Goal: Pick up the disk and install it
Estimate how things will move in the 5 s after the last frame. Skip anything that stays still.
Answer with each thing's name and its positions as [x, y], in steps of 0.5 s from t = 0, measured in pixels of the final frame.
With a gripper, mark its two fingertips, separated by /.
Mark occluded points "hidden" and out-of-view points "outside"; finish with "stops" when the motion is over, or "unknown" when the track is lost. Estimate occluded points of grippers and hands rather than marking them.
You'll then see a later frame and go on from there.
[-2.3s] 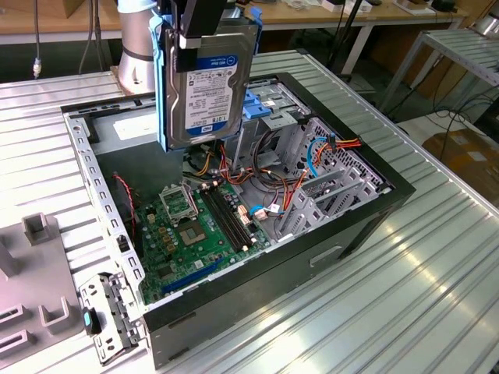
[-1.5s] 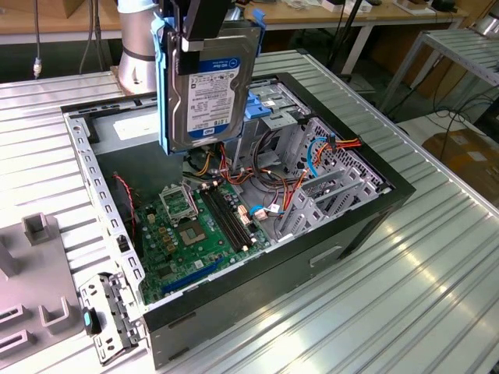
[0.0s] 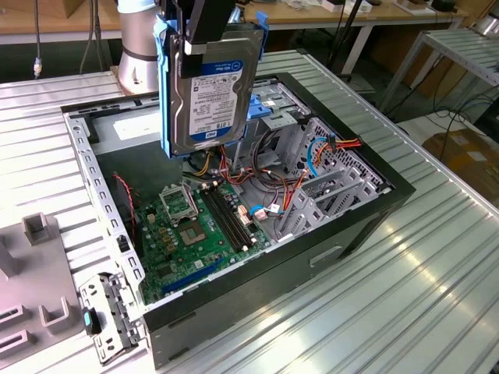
hard disk in blue caddy: [209, 91] [210, 93] [211, 94] [212, 96] [212, 96] [213, 97] [213, 98] [214, 98] [214, 98] [216, 101] [218, 104]
gripper: [182, 64]/[193, 77] [183, 65]/[194, 78] [184, 66]/[195, 79] [185, 68]/[196, 81] [186, 68]/[197, 82] [186, 69]/[197, 82] [187, 69]/[198, 83] [187, 70]/[198, 83] [187, 70]/[198, 84] [188, 71]/[200, 85] [190, 74]/[202, 88]

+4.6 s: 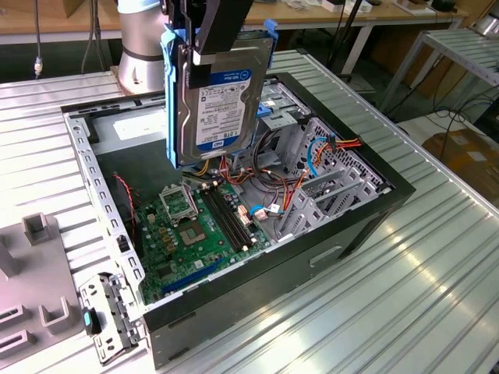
hard disk in blue caddy: [217, 101] [219, 104] [220, 105] [221, 107] [222, 108] [222, 109] [222, 109] [224, 112] [229, 119] [233, 125] [234, 126]
gripper: [189, 72]/[200, 86] [191, 75]/[202, 89] [192, 76]/[204, 90] [193, 78]/[205, 93] [195, 79]/[207, 94] [195, 80]/[207, 94] [195, 80]/[207, 95] [196, 81]/[208, 96] [201, 89]/[214, 104] [206, 96]/[219, 112] [207, 97]/[220, 113]

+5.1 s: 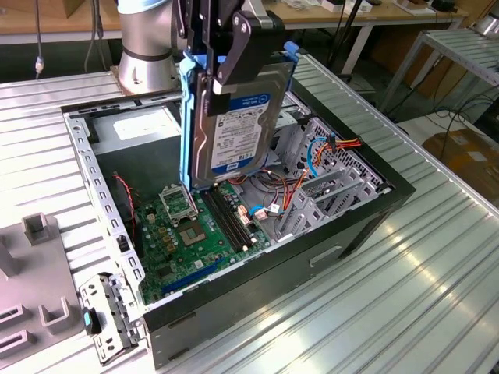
hard disk in blue caddy: [234, 126] [233, 124] [231, 123] [230, 121] [231, 121] [234, 125] [237, 129] [246, 128] [255, 126] [264, 125] [273, 124]
gripper: [207, 97]/[220, 113] [203, 92]/[216, 109] [202, 90]/[214, 108] [202, 90]/[214, 108] [202, 90]/[214, 108] [203, 92]/[215, 109] [209, 99]/[222, 117] [217, 101]/[230, 119] [231, 100]/[245, 117] [246, 97]/[259, 114] [255, 96]/[269, 112]

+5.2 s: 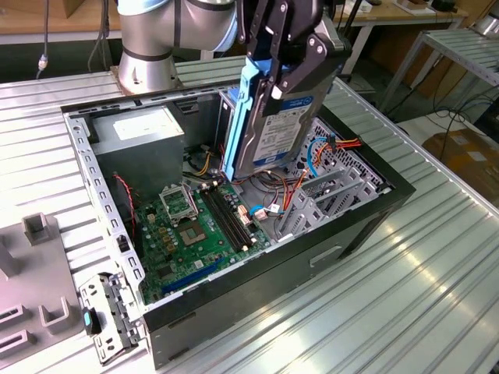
hard disk in blue caddy: [277, 124] [285, 128] [292, 132] [300, 136] [308, 139] [313, 139] [319, 139] [324, 138] [329, 138] [337, 141] [345, 143]
gripper: [257, 96]/[271, 112] [261, 99]/[275, 116] [268, 107]/[282, 124] [276, 113]/[291, 131] [292, 112]/[307, 129] [300, 111]/[315, 127] [308, 110]/[323, 127] [312, 110]/[327, 126] [316, 110]/[332, 126] [326, 117]/[341, 133] [336, 118]/[351, 134]

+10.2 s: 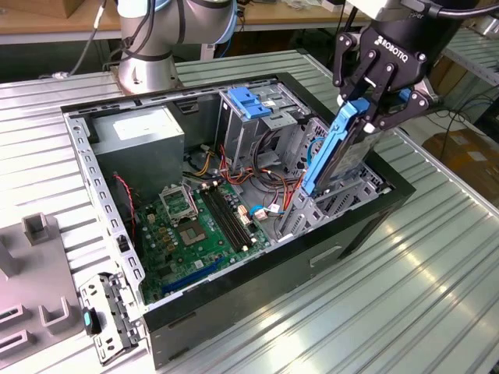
hard disk in blue caddy: [347, 151] [346, 153] [346, 155] [345, 157] [344, 159] [342, 163] [340, 167] [337, 171] [335, 175] [333, 179] [330, 183]
gripper: [342, 124]/[356, 139] [341, 125]/[355, 139] [341, 128]/[355, 142] [340, 129]/[354, 144] [338, 133]/[352, 147] [337, 136]/[350, 150] [334, 141]/[347, 155] [331, 147]/[344, 161] [327, 153]/[340, 167] [325, 158]/[337, 172] [323, 161]/[335, 174]

